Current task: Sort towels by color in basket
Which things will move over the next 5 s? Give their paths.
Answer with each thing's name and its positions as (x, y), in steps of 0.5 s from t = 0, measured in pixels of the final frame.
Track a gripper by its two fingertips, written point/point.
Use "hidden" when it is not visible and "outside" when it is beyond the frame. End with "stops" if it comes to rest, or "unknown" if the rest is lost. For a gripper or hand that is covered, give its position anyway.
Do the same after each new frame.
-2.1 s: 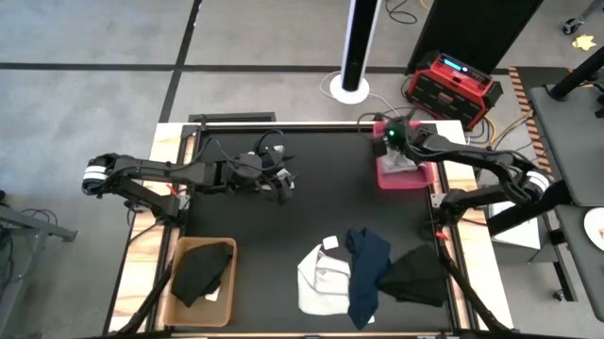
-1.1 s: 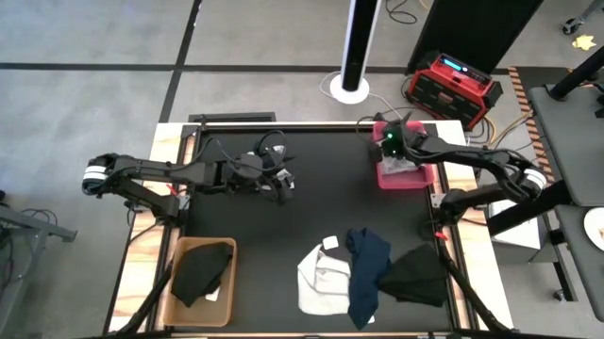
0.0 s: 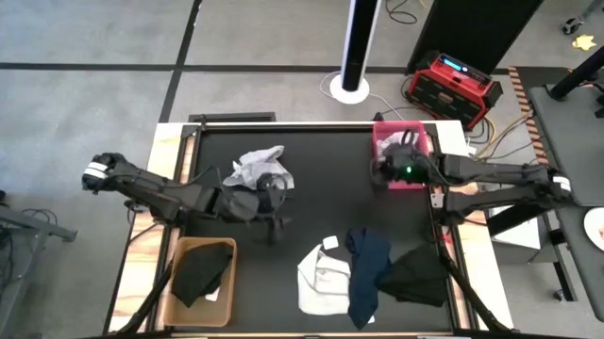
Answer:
white towel: (324, 282) (324, 282) (324, 281) (324, 281) (324, 281) (322, 275) (326, 254) (317, 228) (314, 218) (328, 212) (335, 220)
left gripper: (288, 197)/(292, 220) (301, 224)/(304, 251) (310, 238)/(311, 263) (315, 242)/(314, 263) (320, 246)/(317, 263) (319, 248)/(317, 255) (316, 233)/(315, 237) (310, 209)/(310, 214) (310, 194)/(312, 198) (328, 197)/(329, 201) (335, 205)/(336, 208)
right gripper: (377, 145)/(404, 137) (372, 187)/(390, 174) (369, 205)/(384, 189) (367, 206)/(383, 190) (365, 207)/(382, 191) (364, 207)/(381, 191) (364, 212)/(368, 199) (361, 221)/(352, 205) (350, 231)/(347, 204) (332, 224)/(338, 199) (334, 226)/(338, 212)

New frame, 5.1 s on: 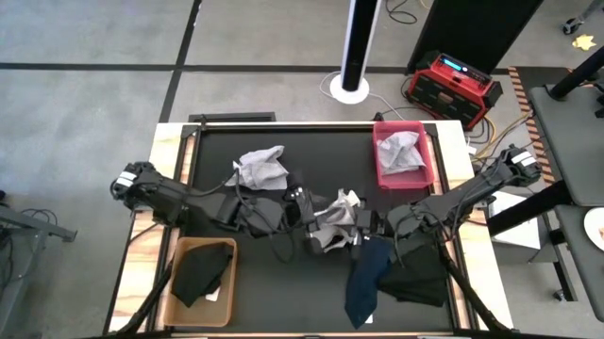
white towel: (336, 221) (339, 223) (341, 224) (341, 222) (339, 219) (332, 216) (325, 213) (302, 205) (319, 221) (321, 228) (333, 208)
left gripper: (336, 206)/(337, 210) (314, 202)/(313, 222) (305, 203)/(307, 232) (317, 214)/(325, 236) (323, 225)/(325, 229) (313, 224)/(314, 227) (308, 221)/(309, 224) (305, 205)/(307, 208) (315, 210)/(316, 213) (318, 218)/(319, 221) (308, 198)/(314, 213)
right gripper: (334, 226)/(338, 215) (340, 225)/(343, 218) (343, 224)/(345, 220) (343, 224)/(345, 220) (345, 220)/(349, 213) (354, 210)/(368, 188) (359, 211)/(366, 188) (356, 221)/(356, 196) (327, 227)/(337, 200) (321, 228)/(324, 215) (333, 205)/(335, 202)

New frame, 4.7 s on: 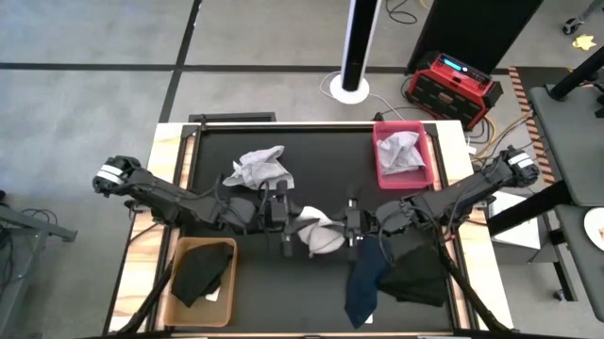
white towel: (321, 232) (341, 193) (371, 141) (397, 132) (404, 144) (404, 151) (405, 157) stops
left gripper: (319, 218)/(320, 221) (301, 185)/(310, 207) (300, 182)/(309, 204) (293, 177)/(301, 199) (293, 177)/(301, 199) (290, 176)/(300, 197) stops
right gripper: (321, 227)/(323, 223) (342, 191)/(343, 187) (371, 137)/(374, 134) (394, 123)/(398, 121) (405, 127)/(409, 126) (406, 136)/(411, 135) (408, 144)/(412, 143) (407, 147)/(415, 144) (406, 149)/(417, 146) (403, 149)/(420, 143) (404, 139)/(424, 139)

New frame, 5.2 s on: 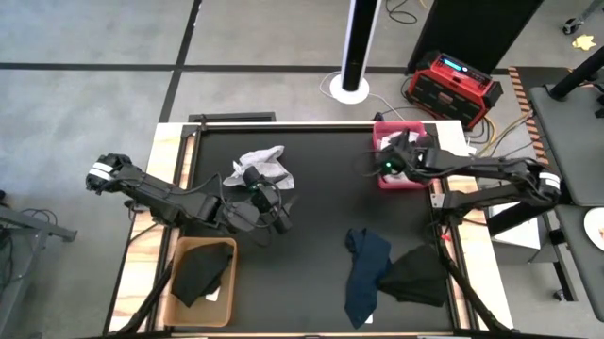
left gripper: (288, 174)/(298, 195) (289, 175)/(299, 196) (292, 184)/(301, 205) (303, 214)/(307, 237) (328, 240)/(331, 264) (350, 257)/(348, 283) (363, 259)/(356, 287) (365, 261)/(357, 287) (364, 268)/(359, 282) (362, 270)/(358, 281) (361, 263)/(353, 292)
right gripper: (406, 133)/(427, 137) (396, 145)/(412, 137) (394, 151)/(410, 142) (383, 201)/(395, 185) (386, 253)/(396, 230) (385, 266)/(396, 245) stops

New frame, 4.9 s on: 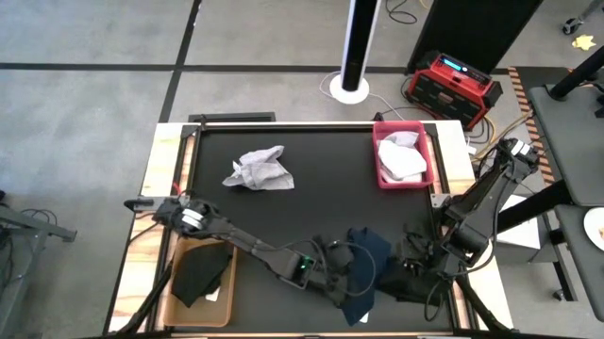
navy blue towel: (363, 272) (363, 272) (363, 272) (363, 272) (361, 268) (355, 257) (339, 234) (320, 232) (328, 252) (318, 256) (313, 252)
left gripper: (361, 264)/(353, 292) (363, 261)/(354, 291) (365, 261)/(356, 287) (366, 266)/(361, 281) (363, 266)/(361, 273) (359, 256)/(358, 261) (344, 238)/(345, 244) (316, 237)/(318, 242) (320, 244)/(322, 248) (312, 245)/(319, 256) (311, 241)/(321, 256)
right gripper: (384, 264)/(395, 242) (384, 264)/(395, 242) (386, 260)/(395, 240) (387, 258)/(394, 238) (388, 257)/(389, 238) (384, 253)/(382, 231) (381, 249)/(383, 222) (366, 251)/(380, 227) (353, 267)/(357, 235) (326, 267)/(327, 241) (323, 254)/(323, 250)

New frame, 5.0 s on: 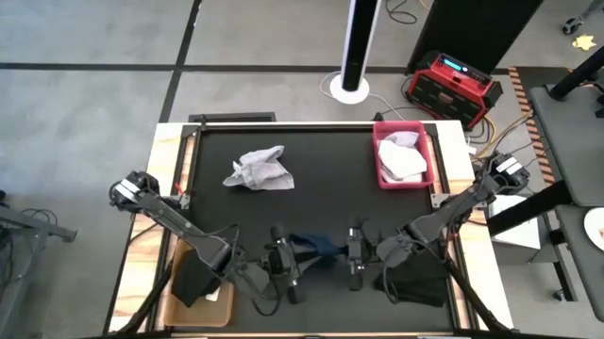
navy blue towel: (313, 252) (313, 245) (312, 246) (312, 249) (300, 252) (265, 258) (228, 269) (213, 275) (211, 277) (208, 279) (207, 281)
left gripper: (311, 241)/(321, 256) (310, 235)/(307, 258) (314, 236)/(313, 255) (315, 241)/(317, 252) (296, 247)/(297, 253) (257, 253)/(258, 258) (222, 263)/(224, 267) (211, 270)/(214, 274) (211, 273)/(215, 277) stops
right gripper: (323, 254)/(323, 250) (322, 248)/(322, 244) (322, 247)/(322, 243) (322, 249)/(322, 243) (328, 251)/(327, 237) (333, 253)/(332, 230) stops

